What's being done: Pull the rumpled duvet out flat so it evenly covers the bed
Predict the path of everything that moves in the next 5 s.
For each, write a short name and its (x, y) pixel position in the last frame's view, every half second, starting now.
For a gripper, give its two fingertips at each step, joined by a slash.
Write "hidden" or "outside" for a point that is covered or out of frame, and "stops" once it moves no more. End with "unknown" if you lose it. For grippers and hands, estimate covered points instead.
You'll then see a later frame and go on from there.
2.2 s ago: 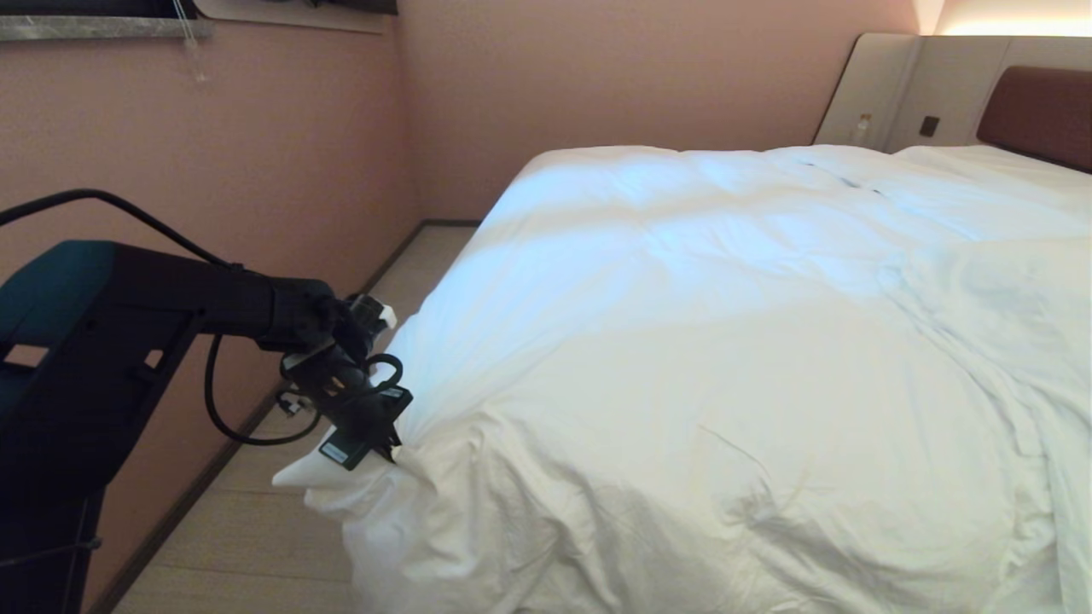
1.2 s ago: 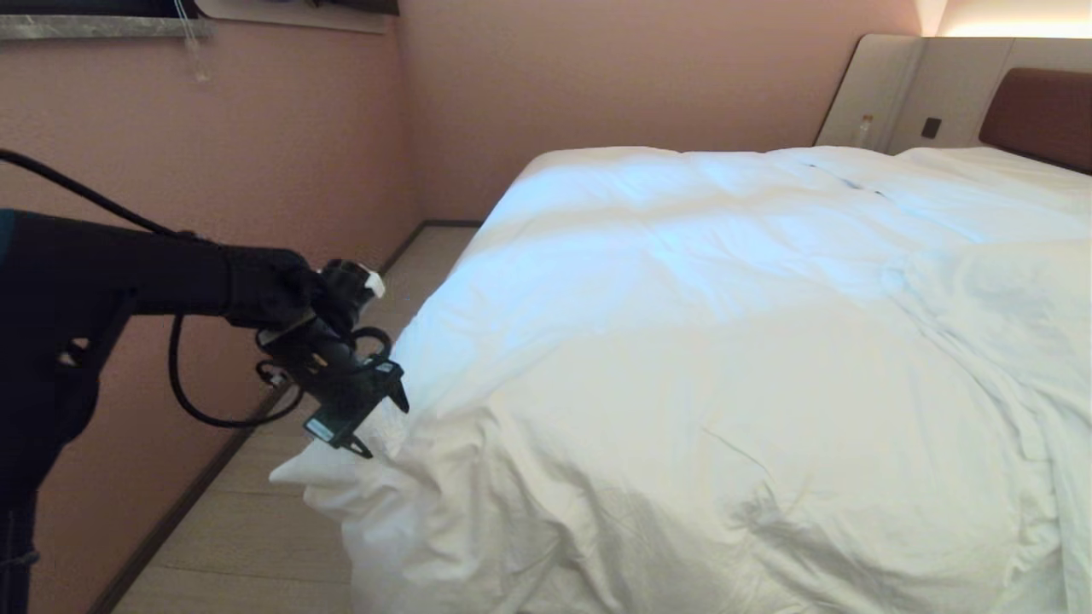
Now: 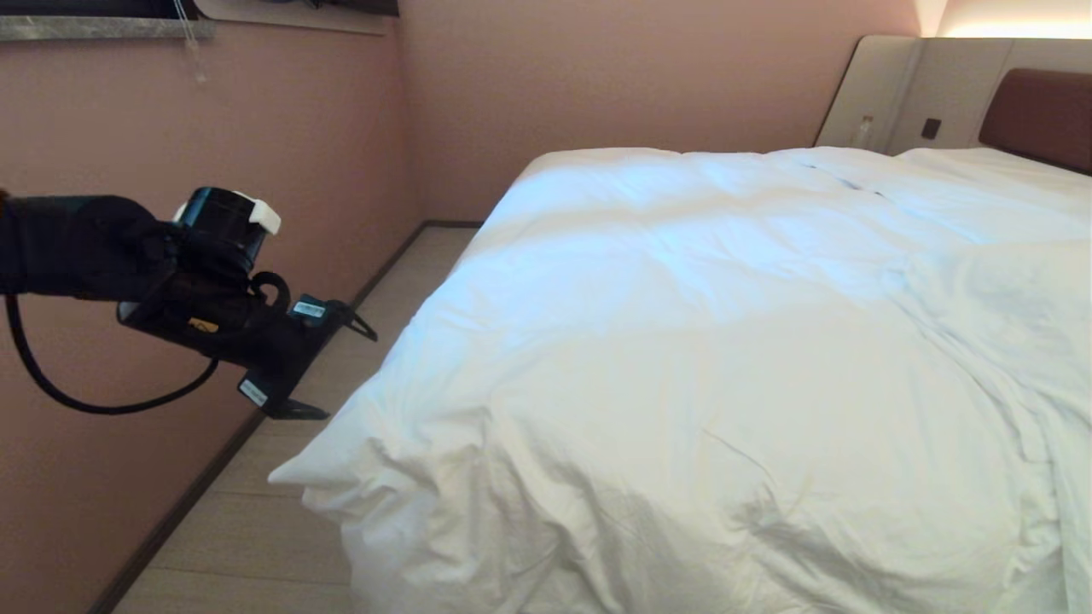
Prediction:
robot's left gripper: (324, 414)/(370, 339) (329, 409)/(352, 356) (348, 400)/(349, 398) (352, 392)/(353, 391) (368, 410)/(368, 408) (385, 434)/(386, 432) (415, 443)/(416, 441) (387, 432)/(388, 431) (319, 430)/(320, 428) (313, 453)/(315, 452) (329, 474)/(331, 473)

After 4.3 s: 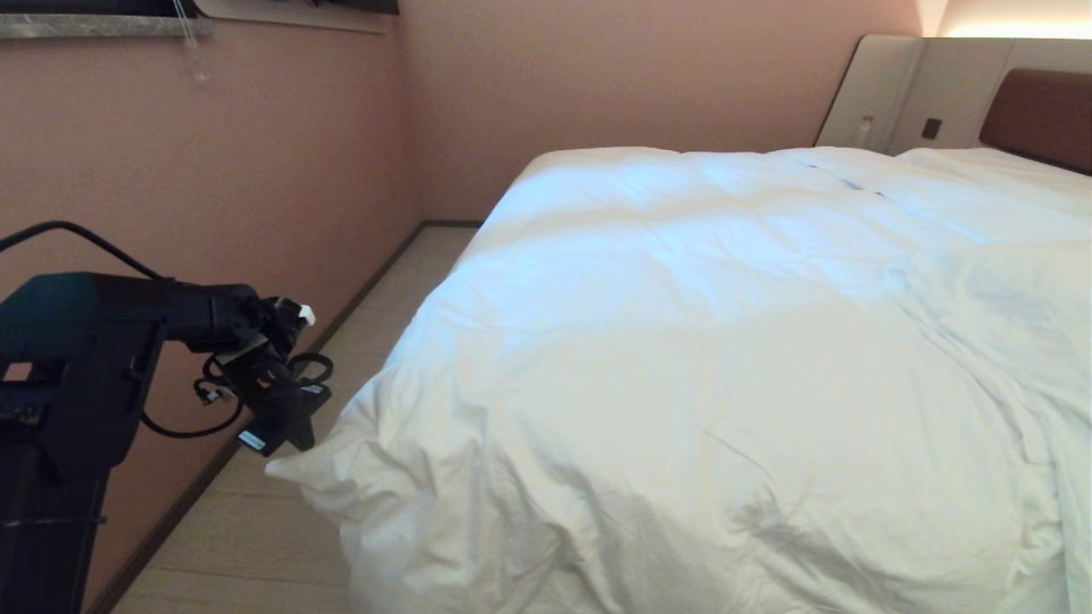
robot's left gripper: (310, 447)/(311, 445) (318, 467)/(320, 465) (344, 475)/(346, 474) (311, 464)/(313, 463) (261, 419)/(263, 418) (170, 332)/(173, 330) outside outside outside stops

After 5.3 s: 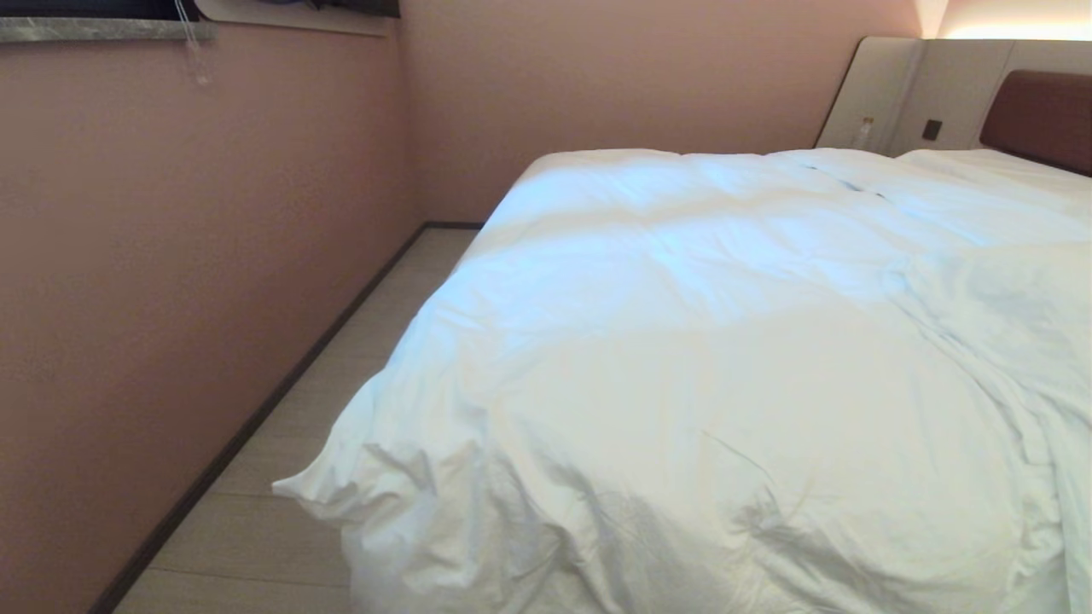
white duvet: (732, 385) (732, 385) (732, 385) (732, 385) (732, 385) (732, 385) (732, 386) (730, 387) (696, 390) (662, 393) (630, 394)

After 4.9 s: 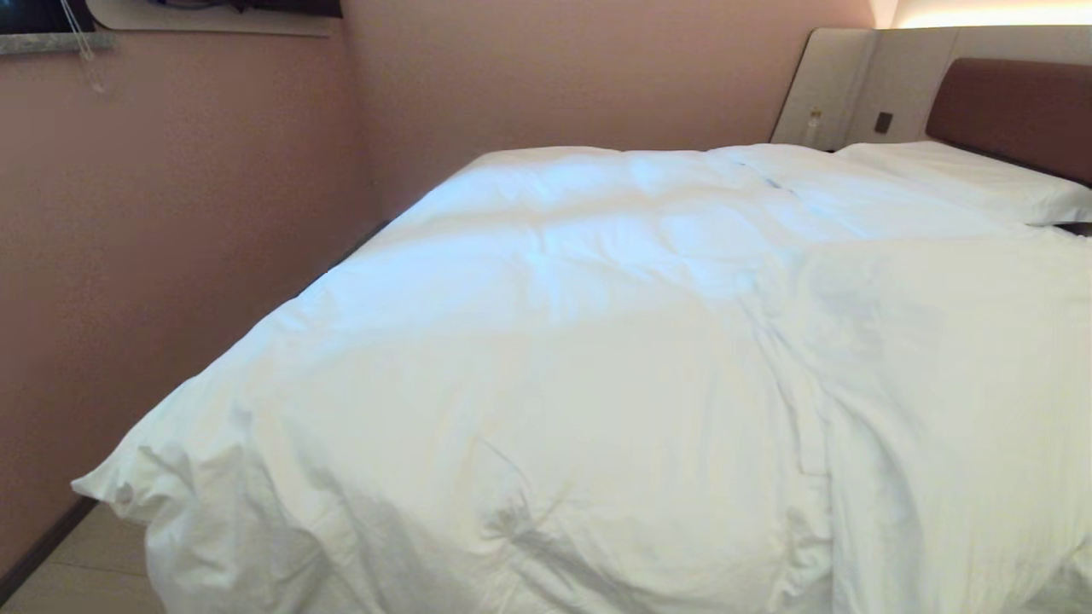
white duvet: (633, 394) (610, 393) (587, 391) (566, 388) (555, 386) (527, 386) (479, 385) (438, 383) (400, 381) (383, 380) (380, 380)

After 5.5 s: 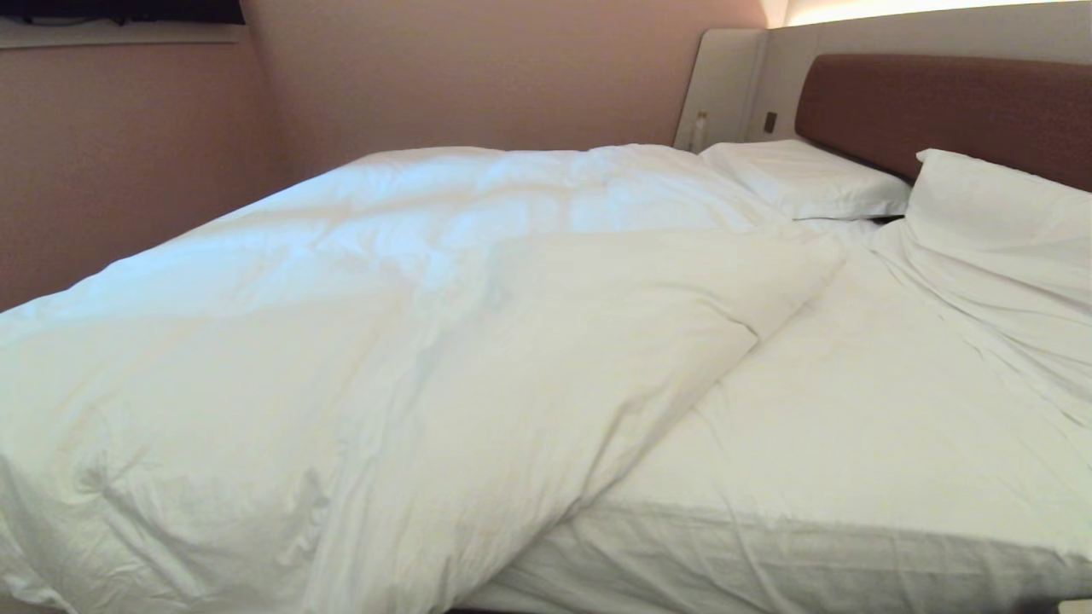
robot's left gripper: outside outside outside outside outside outside outside outside outside outside (260, 320)/(261, 318)

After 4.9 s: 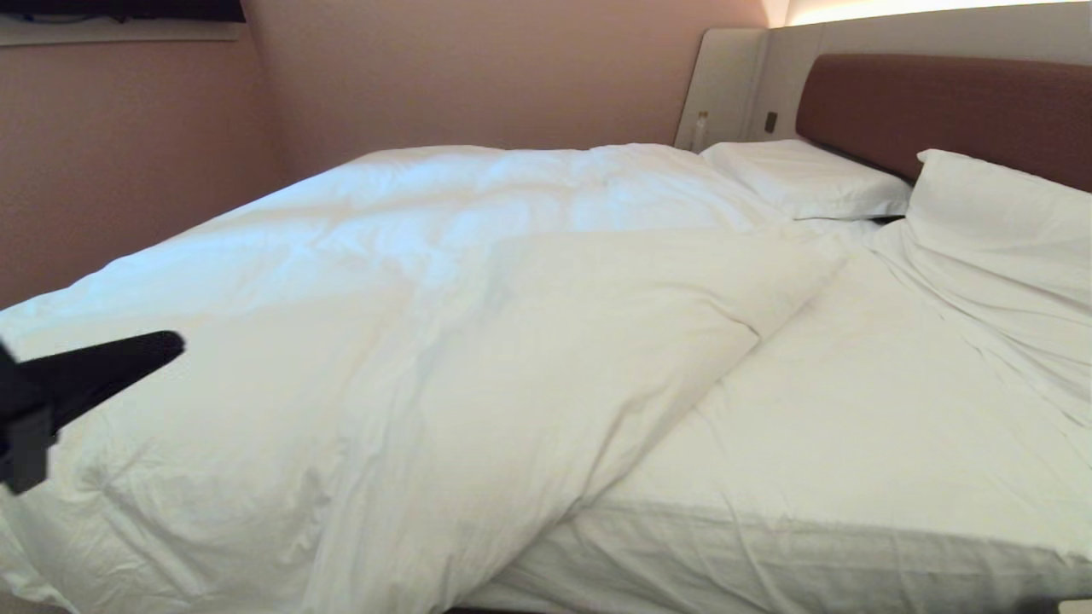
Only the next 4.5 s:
robot's left gripper: (183, 344)/(184, 342) (417, 270)/(418, 268) (490, 278)/(491, 276) (470, 274)/(470, 272) (456, 273)/(455, 271) (454, 285)/(453, 283) (452, 292)/(452, 290) (451, 290)/(452, 288) (438, 318)/(440, 296) (414, 359)/(435, 317)

